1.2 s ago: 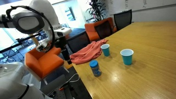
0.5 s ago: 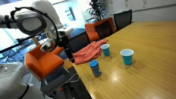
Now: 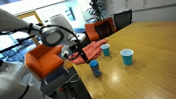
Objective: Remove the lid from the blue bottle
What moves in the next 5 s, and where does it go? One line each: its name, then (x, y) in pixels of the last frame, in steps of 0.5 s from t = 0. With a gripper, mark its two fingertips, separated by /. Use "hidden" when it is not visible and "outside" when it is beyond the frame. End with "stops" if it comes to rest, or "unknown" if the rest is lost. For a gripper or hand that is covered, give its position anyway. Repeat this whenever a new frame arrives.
blue lid: (94, 64) (94, 64) (94, 64) (94, 64) (94, 64) (93, 63) (93, 57) (105, 65) (117, 72) (122, 76) (126, 84)
gripper: (89, 62)/(85, 57) (93, 65)/(90, 59) (95, 65)/(92, 59) (96, 66)/(93, 60) (96, 66)/(94, 61) (95, 65)/(93, 60) (95, 60)/(93, 55) (103, 61)/(101, 54) (120, 76)/(118, 66) (121, 79)/(120, 70) (127, 89)/(127, 79)

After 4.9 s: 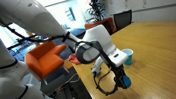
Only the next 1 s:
blue lid: (125, 82) (131, 89) (131, 89)
gripper: (125, 87)/(124, 76) (131, 95)/(131, 84) (132, 84)/(133, 72)

